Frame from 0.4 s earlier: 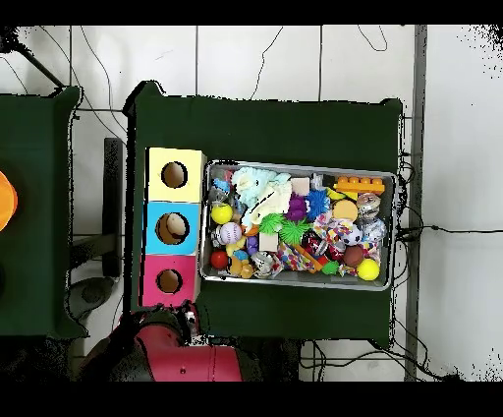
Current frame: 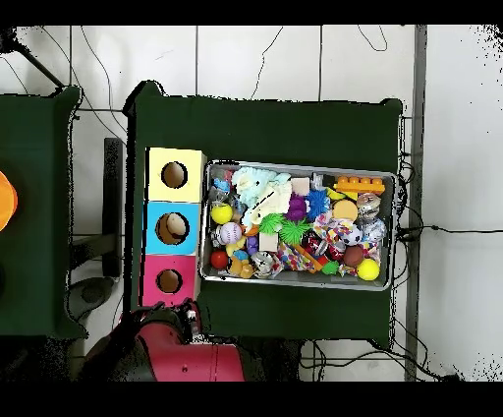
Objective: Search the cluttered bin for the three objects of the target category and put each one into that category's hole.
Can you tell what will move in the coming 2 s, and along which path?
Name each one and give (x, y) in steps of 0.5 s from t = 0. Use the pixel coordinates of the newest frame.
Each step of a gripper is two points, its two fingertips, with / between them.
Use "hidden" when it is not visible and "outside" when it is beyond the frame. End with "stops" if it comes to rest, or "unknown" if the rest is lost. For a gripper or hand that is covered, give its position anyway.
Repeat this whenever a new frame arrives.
gripper: (174, 301)/(193, 298) (181, 296)/(200, 293) (194, 296)/(212, 295) (206, 291)/(224, 291) (227, 272)/(244, 274)

